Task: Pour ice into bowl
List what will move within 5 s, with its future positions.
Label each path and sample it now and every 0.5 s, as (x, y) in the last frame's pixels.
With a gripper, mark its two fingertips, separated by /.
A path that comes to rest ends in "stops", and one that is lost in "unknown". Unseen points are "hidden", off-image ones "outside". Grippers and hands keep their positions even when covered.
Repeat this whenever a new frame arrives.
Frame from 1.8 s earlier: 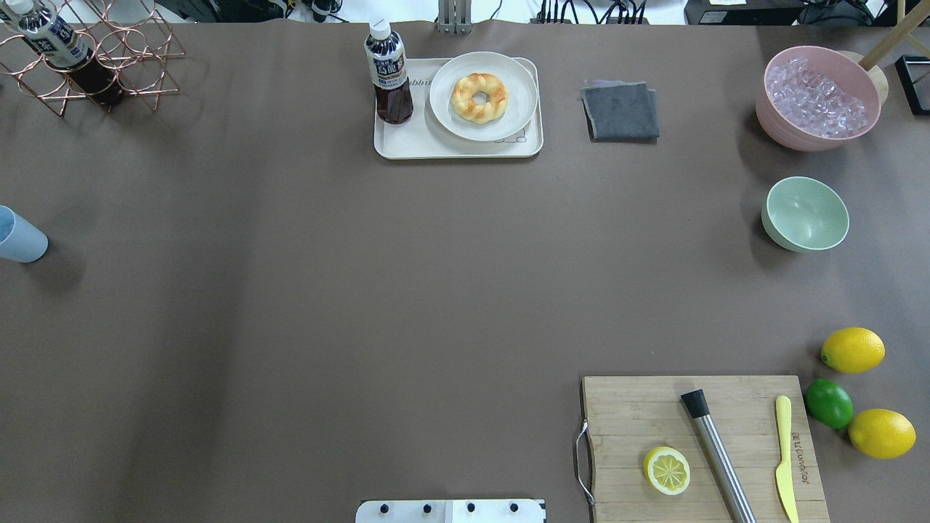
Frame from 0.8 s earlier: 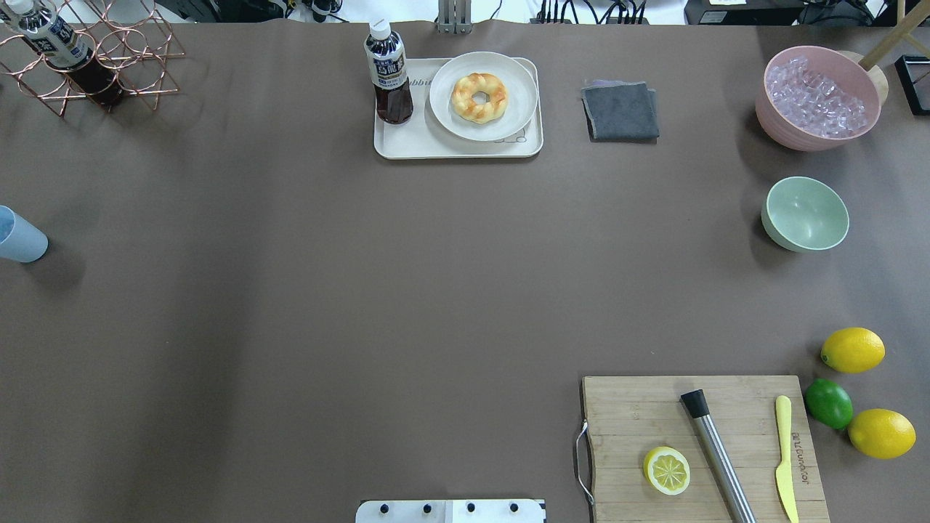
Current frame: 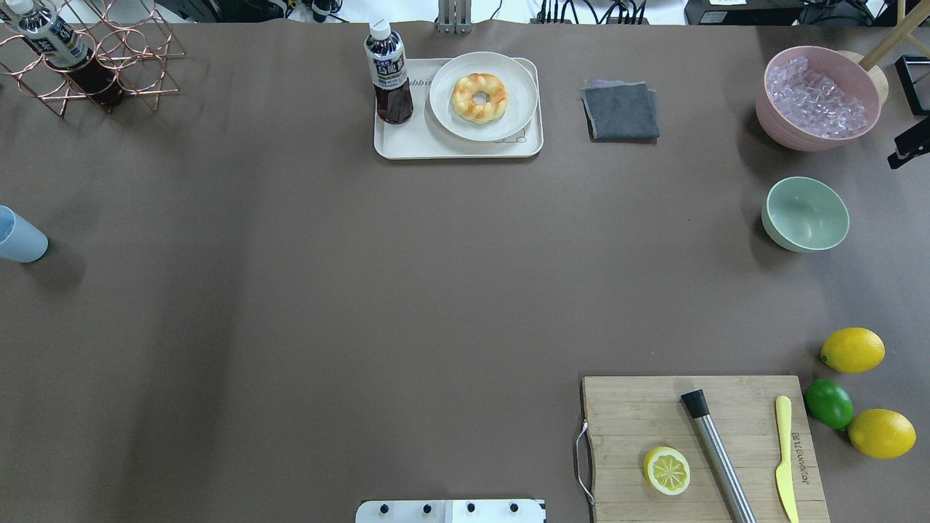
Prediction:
mint green bowl: (805, 214) (805, 214) (805, 214) (805, 214) (805, 214) (800, 212) (794, 213) (786, 208) (771, 190) (741, 154) (665, 129)
robot's left gripper: outside outside outside outside outside outside/(6, 212) outside/(4, 230) outside/(15, 232) outside/(30, 233) stops
robot's right gripper: (891, 165)/outside (842, 178)/(895, 173) (824, 182)/(875, 177) (820, 193)/(870, 187) (810, 196)/(856, 192) (823, 205)/(837, 204) (827, 215)/(829, 214) (818, 209)/(821, 208) (808, 186)/(811, 186) (781, 152)/(783, 152) (709, 129)/(712, 129)

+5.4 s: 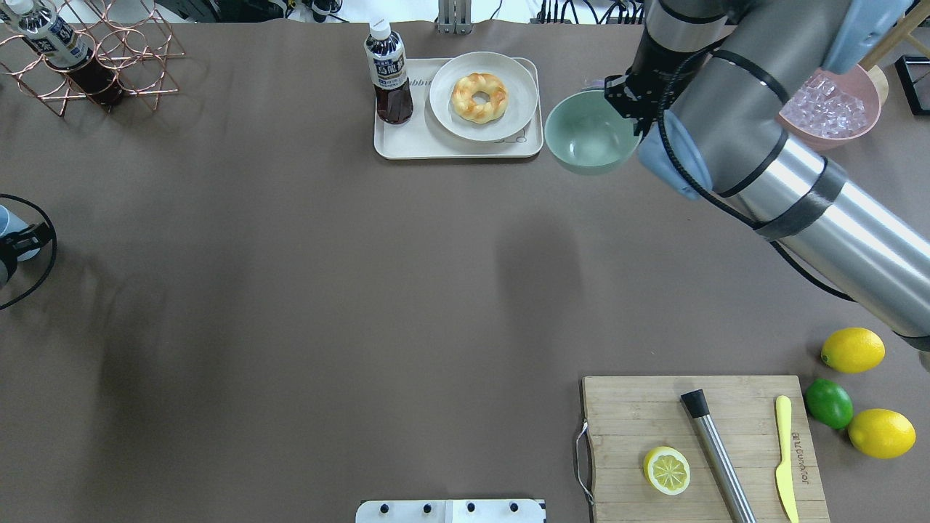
mint green bowl: (593, 132) (493, 145) (415, 169) (362, 199) (347, 224) (344, 238) (348, 241) stops
light blue cup: (9, 232) (5, 230) (3, 221) (3, 204) (2, 198) (4, 192) (14, 179) (23, 166) (94, 159) (210, 172) (304, 192)
robot's left gripper: outside/(36, 229) outside/(32, 225) outside/(24, 212) outside/(23, 193) outside/(16, 185) outside/(5, 189) outside/(13, 189) (4, 191)/(49, 166) (79, 177)/(120, 152) (196, 192)/(235, 166) (296, 218)/(332, 190)
robot's right gripper: (637, 132)/(640, 132) (537, 148)/(540, 148) (461, 170)/(464, 171) (407, 204)/(409, 204) (387, 228)/(389, 229) (383, 246)/(386, 246) (390, 245)/(396, 246) (393, 171)/(440, 178) (539, 83)/(600, 81) (738, 80)/(800, 77) (867, 124)/(923, 119)

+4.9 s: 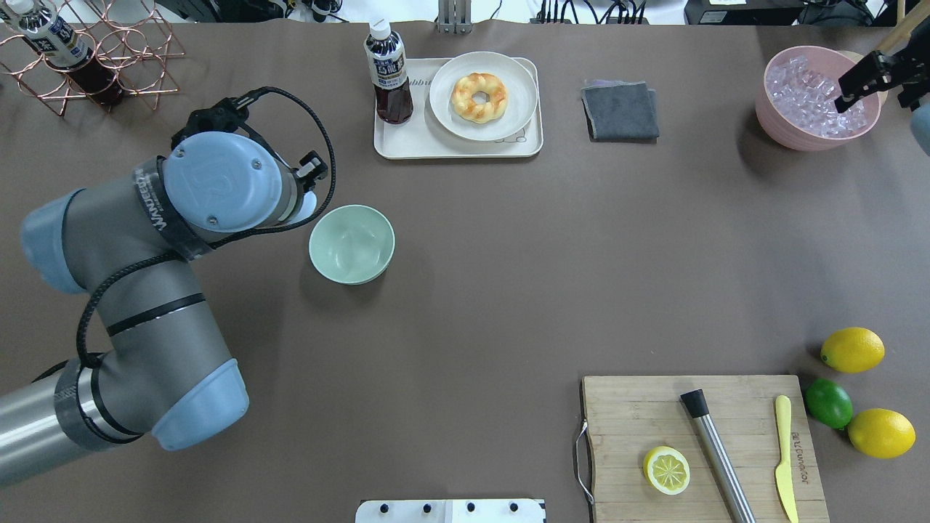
light blue cup: (288, 193) (344, 189) (378, 211) (403, 238) (415, 239) (407, 221) (395, 207) (395, 196) (397, 193) (394, 203) (390, 209)
robot's left gripper: (275, 213)/(312, 185) (331, 216)/(363, 187) (369, 233)/(398, 202) (401, 262)/(426, 229) (420, 260)/(438, 224) (416, 240)/(428, 201) (405, 224)/(408, 184) (409, 211)/(403, 170) (412, 207)/(403, 167) (411, 215)/(398, 176) (410, 221)/(394, 184)
robot's right gripper: (840, 110)/(898, 105) (917, 144)/outside outside outside outside outside outside outside stops

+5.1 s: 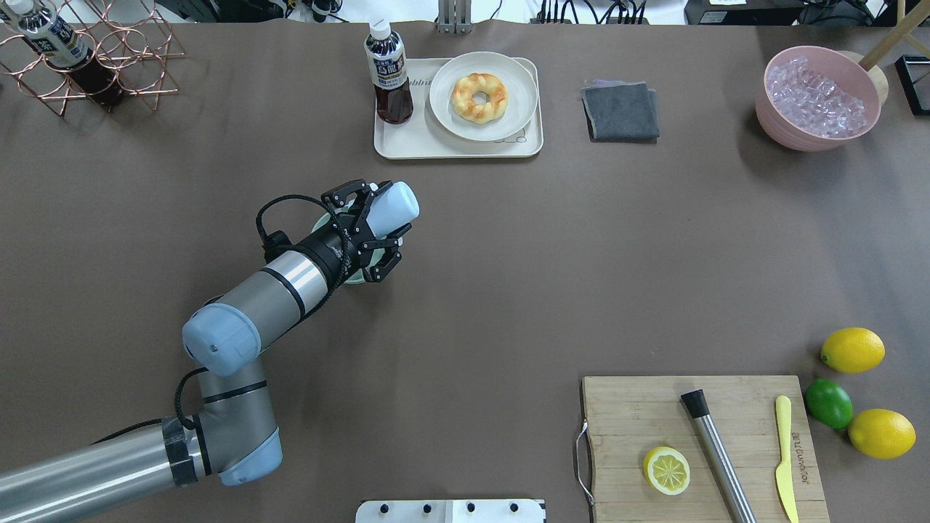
light blue cup: (389, 211) (377, 201) (364, 191) (331, 176) (233, 159) (128, 172) (44, 209) (0, 237) hidden hidden hidden
robot's left gripper: (410, 221)/(393, 184) (408, 218)/(389, 181) (403, 213)/(390, 175) (343, 186)/(332, 143) (249, 173)/(245, 133) (130, 180)/(135, 143) (41, 226)/(62, 195) outside outside outside outside
robot's right gripper: outside outside outside outside outside outside outside outside outside (911, 148)/outside (801, 138)/(860, 147)

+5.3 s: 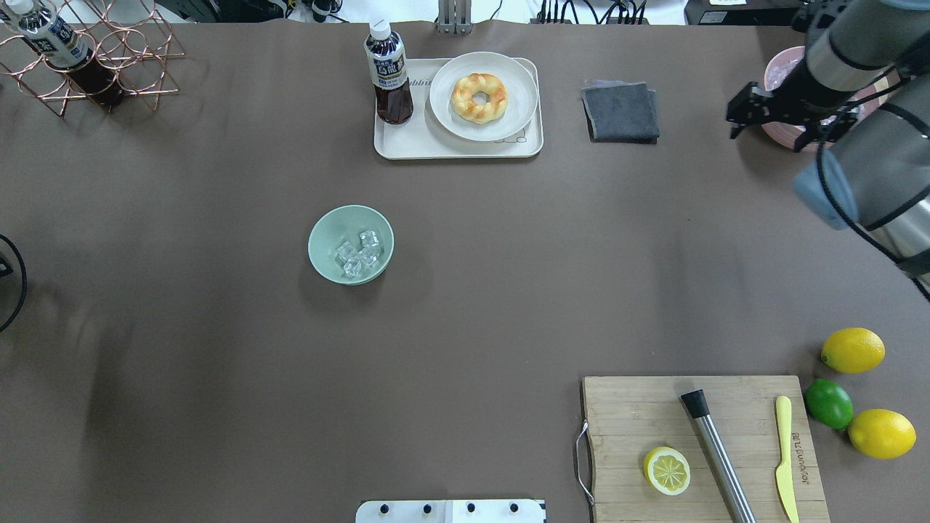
mint green bowl: (352, 244) (352, 244) (352, 244) (352, 244) (352, 244) (352, 244) (351, 242) (353, 224) (413, 169) (551, 139) (718, 145)
clear ice cubes: (359, 254) (359, 254) (359, 254) (359, 254) (359, 254) (359, 254) (358, 252) (361, 235) (419, 183) (549, 151) (709, 157)
robot's right gripper: (734, 136)/(793, 148) (589, 158)/(647, 168) (466, 220)/(522, 230) (383, 241)/(438, 247) (362, 236)/(418, 237) (366, 236)/(415, 236) (386, 242)/(397, 243) (390, 228)/(392, 228) (433, 166)/(435, 166) (591, 128)/(593, 128) (769, 135)/(771, 135)

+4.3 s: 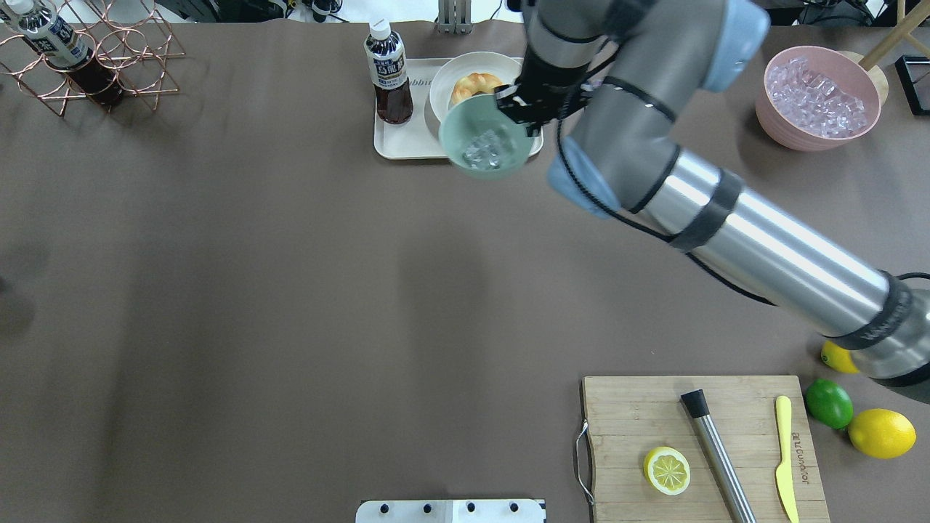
mint green bowl: (488, 137) (655, 143) (823, 149) (874, 162) (903, 176) (928, 192) (923, 207) (917, 214) stops
clear ice cubes: (490, 148) (649, 155) (809, 162) (860, 173) (892, 185) (917, 198) (907, 214) (900, 220) stops
robot's right gripper: (522, 133)/(525, 133) (708, 130)/(710, 129) (851, 138)/(854, 137) outside outside outside outside outside outside outside outside

